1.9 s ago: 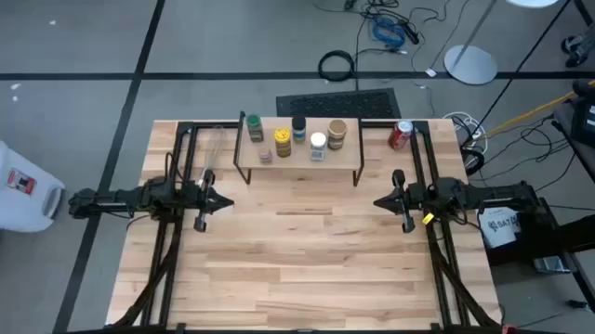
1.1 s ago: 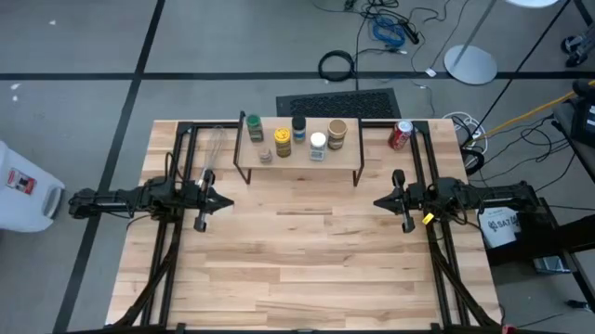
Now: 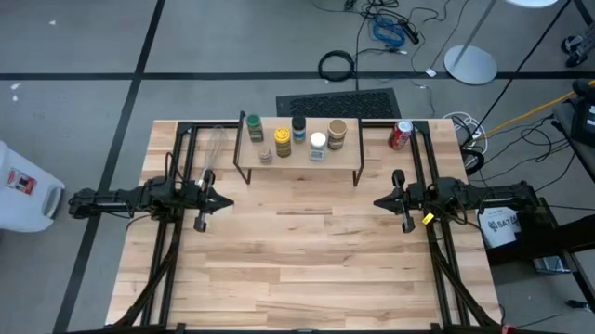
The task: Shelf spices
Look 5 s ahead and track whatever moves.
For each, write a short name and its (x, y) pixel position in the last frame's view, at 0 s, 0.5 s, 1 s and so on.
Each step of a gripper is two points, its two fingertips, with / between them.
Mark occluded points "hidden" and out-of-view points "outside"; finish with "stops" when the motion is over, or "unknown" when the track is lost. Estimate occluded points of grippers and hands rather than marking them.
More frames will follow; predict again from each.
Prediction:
robot's right gripper: (373, 202)/(373, 202) (373, 202)/(373, 202) (373, 202)/(373, 202) (373, 202)/(373, 202) (373, 202)/(373, 202) (373, 202)/(373, 202) (373, 202)/(373, 202) (374, 202)/(374, 202) (375, 200)/(375, 200) (396, 177)/(396, 177) (390, 157)/(390, 157)

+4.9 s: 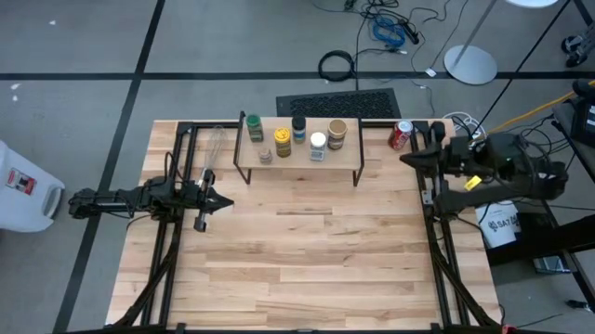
robot's left gripper: (235, 203)/(234, 204) (234, 203)/(234, 204) (227, 186)/(227, 188) (229, 174)/(229, 176) (256, 187)/(256, 189) (263, 174)/(263, 175) stops
robot's right gripper: (396, 158)/(396, 158) (365, 173)/(365, 173) (364, 183)/(364, 183) (364, 182)/(364, 182) (365, 184)/(365, 184) (365, 170)/(365, 170) (359, 148)/(359, 148) (353, 127)/(355, 124) (340, 136)/(343, 117) (336, 135)/(340, 116) (332, 138)/(336, 119)

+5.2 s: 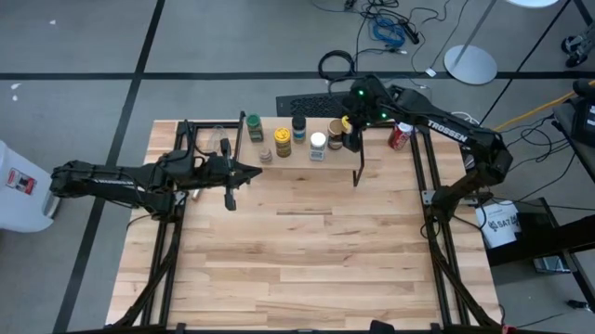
tan-lidded spice jar: (337, 135) (337, 135) (339, 136) (350, 142) (363, 164) (372, 195) (369, 213) (368, 215) stops
robot's right gripper: (332, 139)/(335, 120) (333, 140)/(337, 124) (335, 140)/(338, 126) (346, 140)/(350, 125) (364, 167)/(365, 150) (377, 206)/(375, 190) (366, 216)/(369, 201) (364, 216)/(369, 201) (370, 226)/(374, 212) (368, 221)/(374, 206) (366, 223)/(372, 208)

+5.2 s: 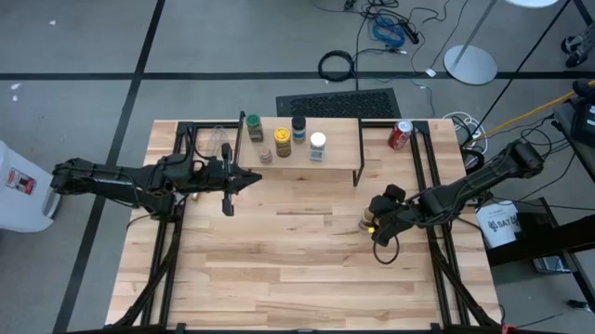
robot's left gripper: (262, 176)/(263, 177) (261, 165)/(261, 166) (257, 144)/(260, 156) (266, 136)/(272, 151) (271, 128)/(276, 146) (275, 122)/(282, 144) (277, 122)/(281, 142) (283, 127)/(286, 146) (283, 127)/(286, 146) (283, 130)/(286, 145) (285, 133)/(287, 148)
robot's right gripper: (365, 225)/(371, 208) (363, 222)/(369, 203) (360, 217)/(365, 196) stops

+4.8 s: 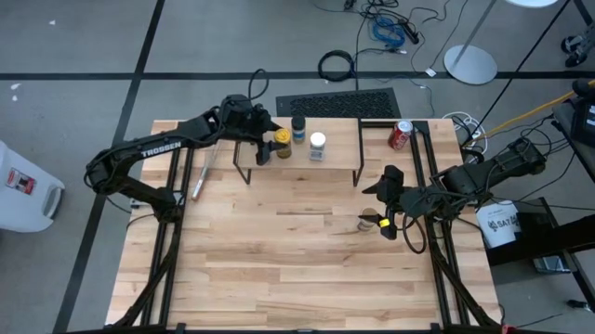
yellow-lidded spice jar: (284, 143) (286, 148) (293, 169) (311, 197) (329, 210) (337, 218) (340, 219) (343, 220) stops
robot's left gripper: (284, 131)/(286, 145) (287, 135)/(288, 150) (293, 156)/(293, 173) (317, 185)/(317, 203) (333, 197)/(334, 214) (341, 206)/(341, 223) (351, 214)/(351, 230) (349, 210)/(350, 226) stops
robot's right gripper: (360, 216)/(363, 193) (360, 216)/(363, 193) (360, 215)/(363, 192) (362, 203)/(367, 181) stops

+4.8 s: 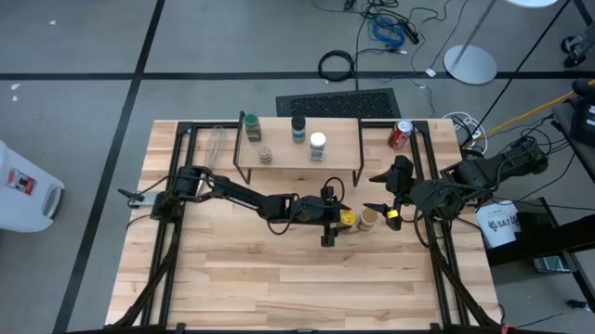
robot's left gripper: (350, 209)/(351, 226) (352, 208)/(353, 225) (342, 207)/(343, 224) (323, 218)/(322, 232) (333, 222)/(333, 233) (338, 219)/(338, 231) (340, 218)/(340, 230) (340, 218)/(340, 230) (342, 215)/(342, 227) stops

